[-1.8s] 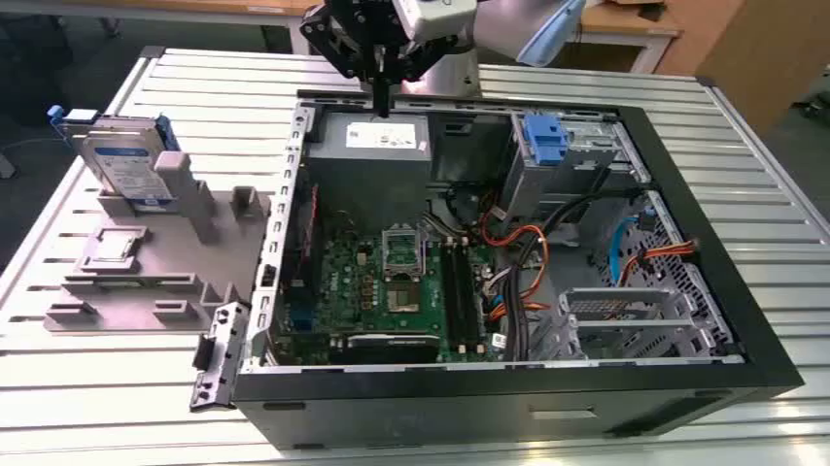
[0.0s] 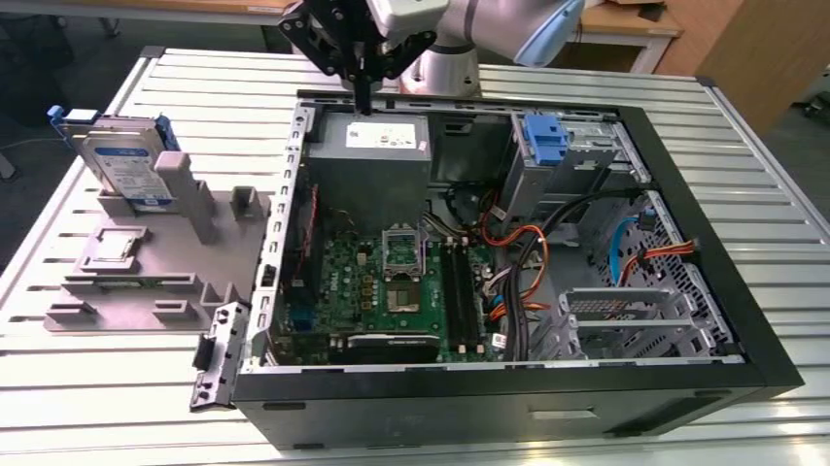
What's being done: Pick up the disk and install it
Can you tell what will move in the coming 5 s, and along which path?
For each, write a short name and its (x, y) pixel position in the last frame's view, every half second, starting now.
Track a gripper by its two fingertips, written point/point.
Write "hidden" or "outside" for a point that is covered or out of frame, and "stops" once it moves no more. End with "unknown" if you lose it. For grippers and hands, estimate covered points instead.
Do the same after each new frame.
gripper: (368, 112)/(368, 112) (361, 111)/(361, 111) (361, 111)/(361, 111) (360, 111)/(360, 111) (357, 111)/(357, 111) (353, 111)/(353, 111) (352, 111)/(352, 111) (351, 111)/(351, 111) (348, 111)/(348, 111) stops

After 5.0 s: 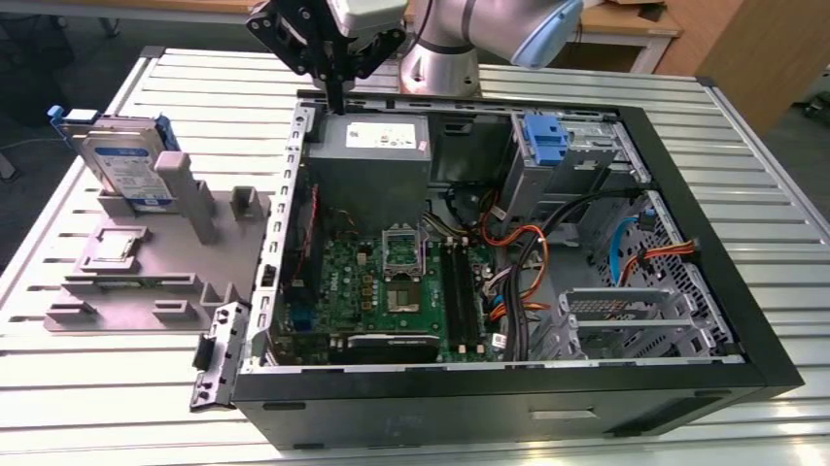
gripper: (343, 111)/(343, 111) (343, 111)/(342, 111) (340, 112)/(339, 112) (338, 112)/(337, 112) (336, 112)/(335, 112) (332, 112)/(332, 112) (325, 112)/(324, 112) (315, 110)/(314, 110) (300, 109)/(300, 109) (291, 109)/(291, 109) (286, 109)/(286, 109)

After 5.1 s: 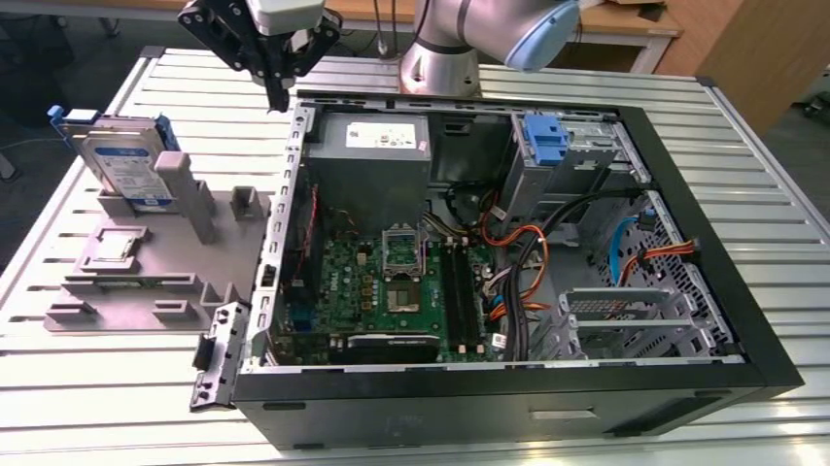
gripper: (286, 109)/(286, 109) (286, 109)/(286, 109) (282, 109)/(282, 109) (278, 109)/(278, 109) (274, 109)/(274, 109) (269, 110)/(269, 110) (260, 109)/(259, 109) (242, 107)/(242, 107) (223, 105)/(223, 105) (205, 103)/(205, 103) (198, 103)/(198, 103)

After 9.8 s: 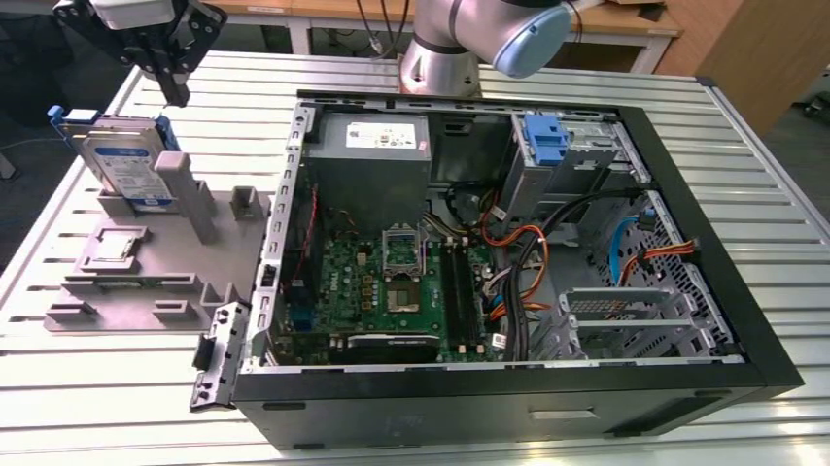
gripper: (185, 105)/(185, 105) (182, 104)/(182, 104) (163, 101)/(163, 101) (142, 102)/(142, 102) (120, 103)/(120, 103) (98, 102)/(98, 102) (78, 100)/(78, 100) (71, 100)/(71, 100) stops

